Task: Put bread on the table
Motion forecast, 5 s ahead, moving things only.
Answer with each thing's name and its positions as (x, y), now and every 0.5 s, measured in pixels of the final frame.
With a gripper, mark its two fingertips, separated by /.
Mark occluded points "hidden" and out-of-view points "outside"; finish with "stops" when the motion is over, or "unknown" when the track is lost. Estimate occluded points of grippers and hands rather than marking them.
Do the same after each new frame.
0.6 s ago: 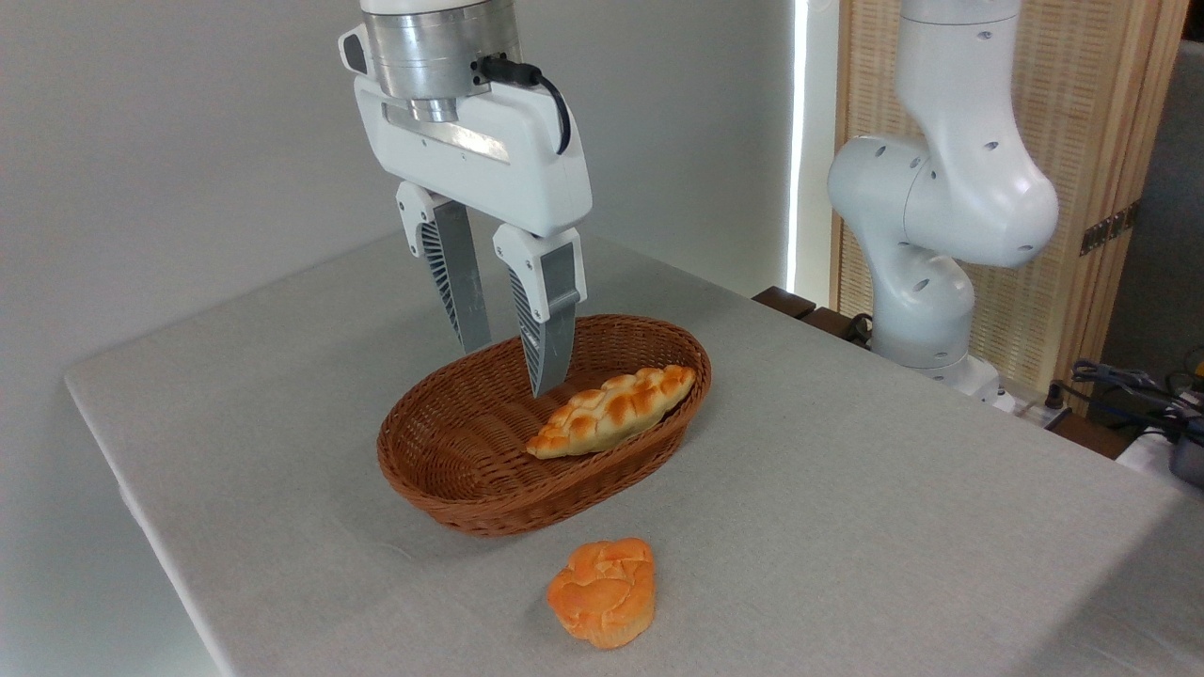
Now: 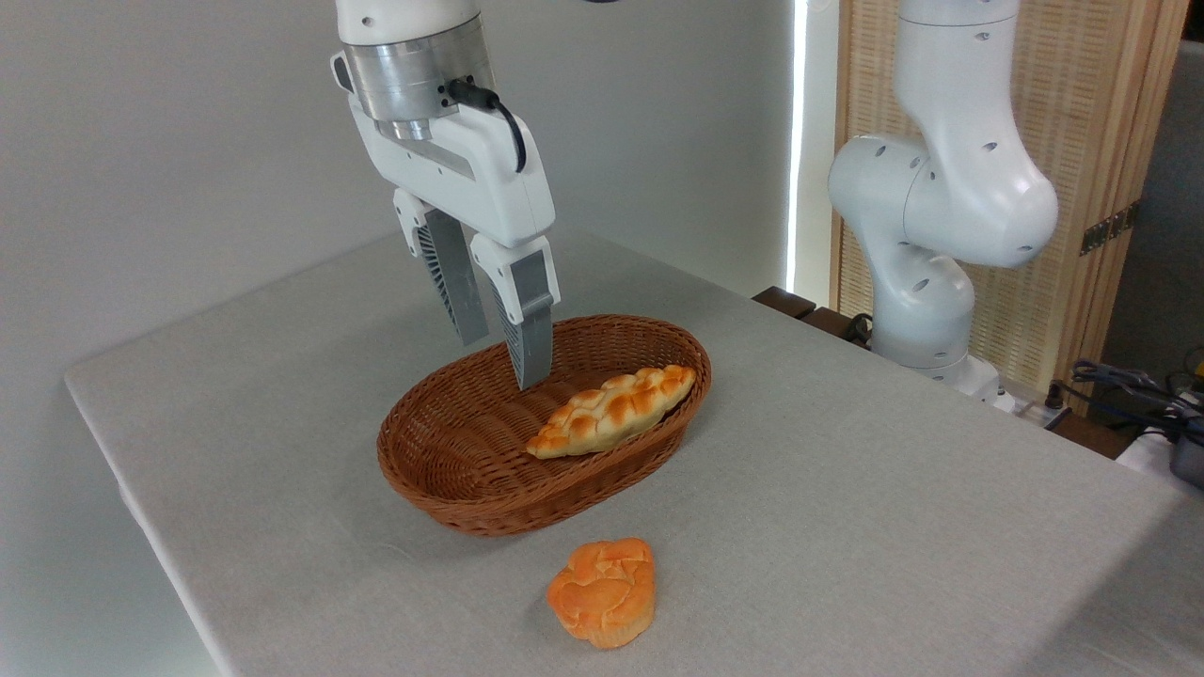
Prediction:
long braided bread: (613, 412) (613, 412) (613, 412) (613, 412) (613, 412) (623, 407) (654, 395) (684, 383) (713, 395) (740, 441) (768, 487)
robot gripper: (472, 342)/(532, 387) (539, 357)/(587, 393) (606, 372)/(641, 399) (606, 388)/(640, 413) (606, 404)/(637, 429) (621, 404)/(647, 426) (649, 389)/(674, 409) (677, 374)/(701, 392) (692, 371)/(719, 391) (687, 386)/(724, 416) (681, 400)/(730, 440)

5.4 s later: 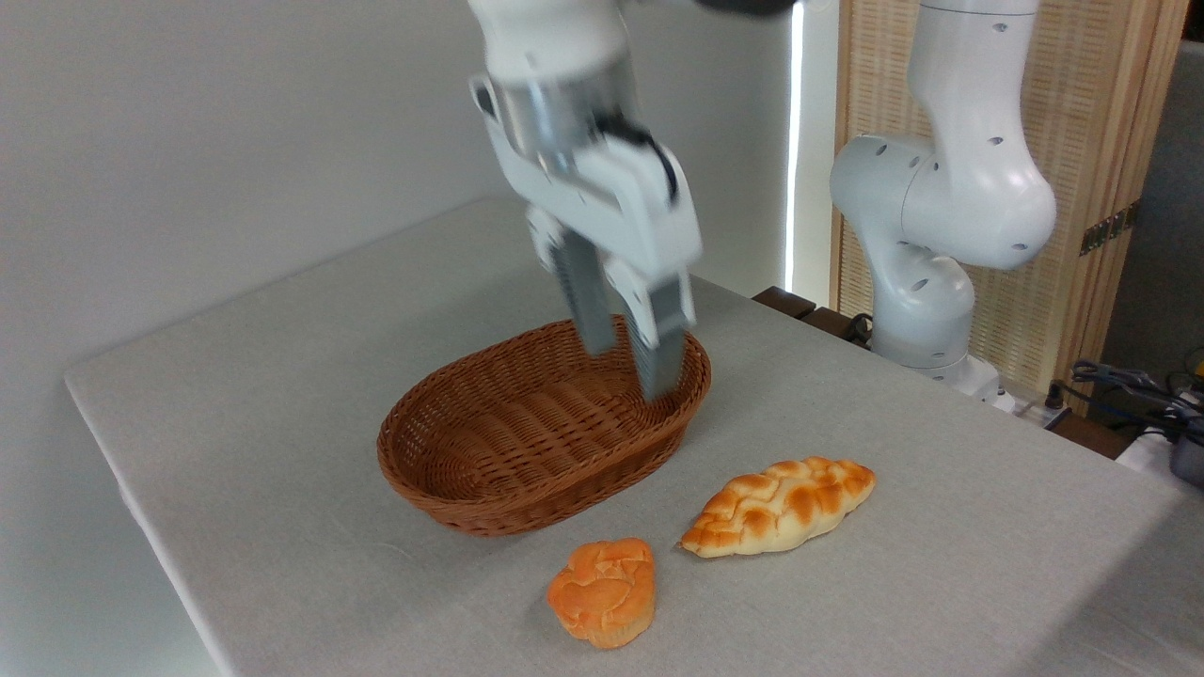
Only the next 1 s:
robot gripper: (600, 352)/(658, 399) (451, 310)/(515, 354) (450, 320)/(512, 365)

